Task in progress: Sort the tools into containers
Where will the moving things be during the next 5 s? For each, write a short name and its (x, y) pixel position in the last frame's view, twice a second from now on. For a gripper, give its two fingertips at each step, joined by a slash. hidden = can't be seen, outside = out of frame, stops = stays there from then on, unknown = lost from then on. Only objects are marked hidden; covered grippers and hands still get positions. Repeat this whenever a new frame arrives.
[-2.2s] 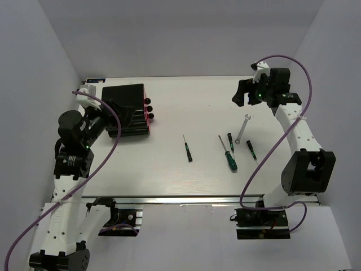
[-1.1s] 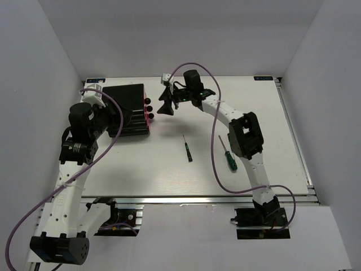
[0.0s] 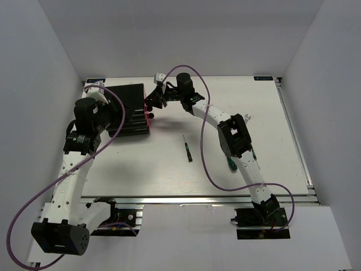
pink drawer with black knob: (134, 101) (142, 102) (153, 103) (155, 103) stops
small black-green screwdriver: (187, 149) (187, 149) (187, 149) (187, 149) (187, 149) (188, 149) (193, 136) (190, 110) (160, 95) (166, 104) (167, 105)
robot's left gripper: (120, 114)/(133, 110) (122, 111)/(135, 107) (128, 110)/(140, 107) (172, 113)/(182, 113) (186, 144)/(197, 143) (185, 152)/(194, 151) (190, 150)/(190, 150) (193, 109)/(193, 109) (157, 98)/(158, 98) (153, 97)/(164, 97) (185, 95)/(195, 96)
robot's right gripper: (146, 103)/(146, 98) (155, 105)/(156, 100) (167, 106)/(168, 101) (181, 103)/(188, 90) (232, 106)/(237, 104) (230, 118)/(235, 115) (235, 118)/(241, 115) (236, 118)/(241, 116) (235, 122)/(241, 119) (248, 134)/(255, 131) (252, 151)/(258, 149)

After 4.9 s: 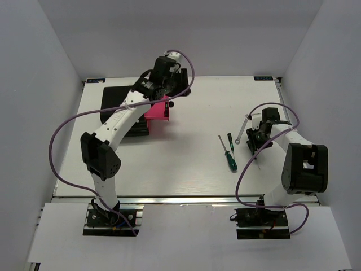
small black-green screwdriver: (253, 154) (253, 153) (207, 111) hidden hidden hidden (166, 104) (166, 104) (166, 104) hidden hidden
robot's left gripper: (181, 91)/(190, 91) (188, 107)/(199, 108) (168, 102)/(180, 103) (149, 108)/(162, 106) (155, 108)/(168, 105) (194, 109)/(196, 108) (218, 132)/(230, 131) (223, 139)/(231, 139) (198, 116)/(209, 115) (173, 105)/(186, 103) (168, 111)/(182, 109)
robot's right gripper: (252, 151)/(259, 149) (252, 149)/(252, 149) (204, 107)/(205, 106) (156, 88)/(157, 88) (153, 94)/(158, 94) (209, 79)/(209, 79) (239, 132)/(245, 131) (243, 139)/(246, 138) (229, 149)/(233, 148) (230, 146)/(235, 145) (229, 141)/(232, 141)

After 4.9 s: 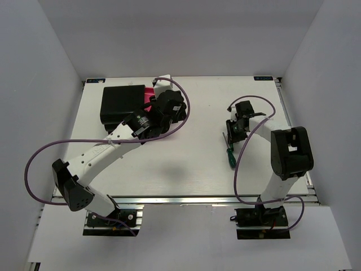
pink drawer with black knob: (157, 103) (158, 104) (158, 104) (158, 104) (159, 104) (159, 104) (159, 104) (155, 105) (140, 104) (137, 104) (136, 103)
small black-green screwdriver: hidden hidden (169, 105) (170, 106) (171, 106) (170, 106) (170, 106) (166, 108) (149, 106) hidden hidden
small black-green screwdriver: hidden hidden (166, 105) (167, 106) (168, 106) (168, 106) (168, 106) (164, 108) (148, 106) hidden hidden
small black-green screwdriver: (231, 145) (215, 116) (189, 91) (158, 101) (167, 106) (166, 107) (166, 107) (163, 108) (146, 107) hidden hidden
robot's left gripper: (169, 111)/(182, 109) (159, 112)/(172, 109) (147, 117)/(161, 112) (143, 117)/(157, 112) (140, 111)/(155, 105) (104, 104)/(113, 98) (89, 115)/(102, 105) (98, 112)/(112, 103) (101, 111)/(114, 103) (104, 111)/(117, 102) (104, 111)/(117, 102)
robot's right gripper: (229, 142)/(233, 142) (229, 139)/(230, 139) (184, 85)/(185, 84) (151, 99)/(152, 99) (155, 95)/(158, 93) (190, 91)/(190, 91) (180, 112)/(180, 112) (171, 108)/(171, 108) (156, 102)/(156, 102) (150, 104)/(150, 104) (157, 108)/(161, 105)

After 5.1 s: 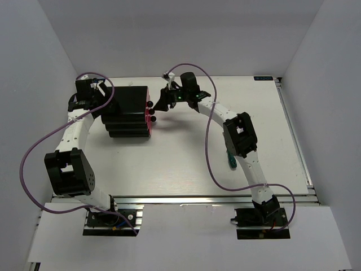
pink drawer with black knob: (137, 111) (137, 111) (140, 111) (152, 111) (160, 112) stops
large green-handled screwdriver: (230, 151) (230, 151) (230, 151) (230, 151) (230, 151) (230, 151) (230, 151) (230, 151) (230, 151) (195, 122) (169, 101)
robot's left gripper: (104, 111)/(117, 102) (104, 111)/(117, 102) (105, 111)/(118, 102) (105, 111)/(118, 102) (105, 112)/(117, 102) (100, 105)/(105, 101) (154, 103)/(165, 100) (157, 102)/(168, 101) (154, 105)/(165, 104) (146, 106)/(159, 103) (137, 104)/(150, 101)
robot's right gripper: (153, 109)/(157, 104) (149, 113)/(152, 108) (150, 113)/(151, 110) (168, 113)/(170, 111) (174, 114)/(178, 111) (190, 107)/(194, 102) (215, 138)/(226, 131) (229, 156)/(238, 152) (229, 156)/(233, 155) (203, 109)/(206, 107) (165, 110)/(168, 109)

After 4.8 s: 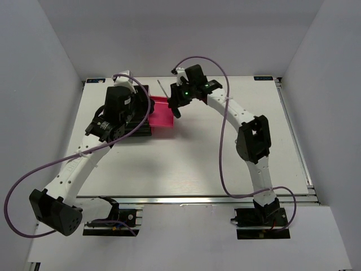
large green-handled screwdriver: (170, 100) (168, 104) (170, 110) (169, 116) (168, 111) (165, 97) (165, 105) (166, 107) (166, 111) (166, 114) (166, 116)
robot's left gripper: (140, 104)/(153, 101) (135, 105)/(148, 101) (134, 106)/(147, 103) (136, 110)/(149, 107) (138, 111)/(151, 107) stops
robot's right gripper: (170, 106)/(173, 105) (165, 109)/(168, 108) (173, 117)/(176, 116) (170, 121)/(173, 120) (168, 115)/(171, 114) (161, 101)/(165, 101) (163, 112)/(167, 111) (167, 113)/(170, 112) (167, 118)/(170, 116) (167, 121)/(171, 118) (165, 115)/(169, 112)

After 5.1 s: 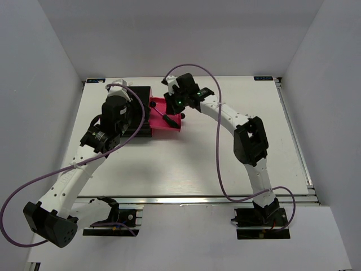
pink drawer with black knob: (166, 114) (165, 114) (164, 114) (156, 111) (141, 110) stops
large green-handled screwdriver: (166, 116) (166, 117) (165, 117) (155, 115) hidden hidden hidden hidden hidden hidden hidden
robot's left gripper: (137, 111)/(148, 108) (102, 105)/(115, 97) (101, 112)/(115, 104) (107, 110)/(120, 104) (109, 109)/(122, 103) stops
robot's right gripper: (167, 112)/(169, 111) (196, 106)/(196, 106) (181, 115)/(181, 115) (173, 108)/(173, 108) (153, 107)/(153, 107) (157, 106)/(159, 105) (162, 113)/(166, 108) (155, 123)/(159, 115) (156, 121)/(160, 114) stops

